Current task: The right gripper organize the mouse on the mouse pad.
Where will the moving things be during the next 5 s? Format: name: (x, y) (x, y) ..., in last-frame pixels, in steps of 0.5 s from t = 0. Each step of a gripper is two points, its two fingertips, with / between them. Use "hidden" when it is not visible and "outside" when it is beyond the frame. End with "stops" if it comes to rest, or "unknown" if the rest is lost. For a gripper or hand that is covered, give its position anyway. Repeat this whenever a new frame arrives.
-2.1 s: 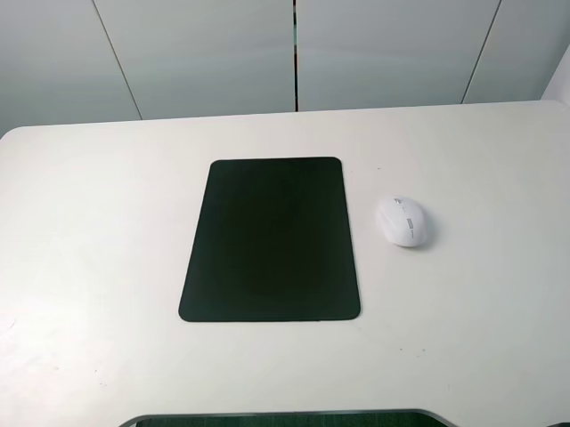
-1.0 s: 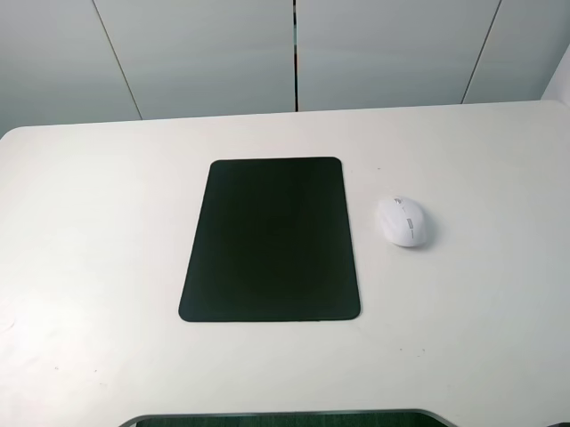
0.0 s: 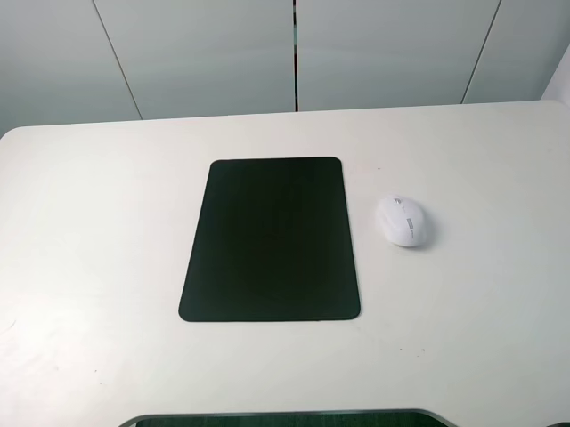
white computer mouse: (403, 222) (403, 222) (403, 222) (403, 222) (403, 222) (403, 222) (403, 222) (404, 221) (406, 221) (390, 208) (360, 184)
right gripper: outside outside (425, 179)/(505, 173) (378, 185)/(449, 179) (369, 209)/(435, 204) (370, 220)/(433, 215) (373, 228)/(434, 222) (380, 229)/(430, 223) (383, 229)/(427, 222) (368, 216)/(412, 210) (339, 191)/(383, 187)

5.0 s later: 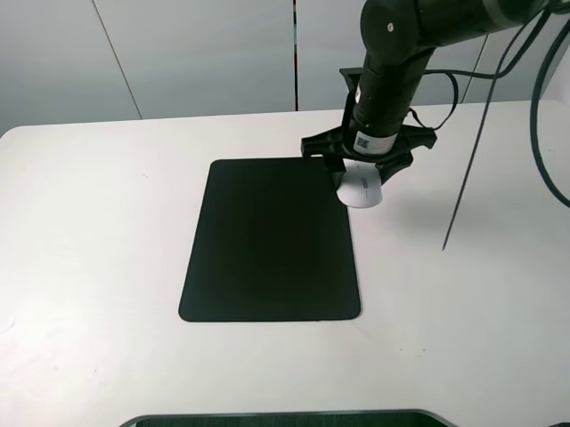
white computer mouse: (358, 182) (304, 197) (274, 206) (281, 217) stops
right gripper: (337, 189)/(380, 185) (282, 204)/(325, 200) (253, 213)/(297, 209) (261, 225)/(303, 219) (260, 225)/(303, 220) (250, 220)/(310, 215) (239, 192)/(307, 186) (279, 168)/(348, 161) (366, 157)/(441, 155) (470, 153)/(543, 159) (547, 157)/(568, 166)

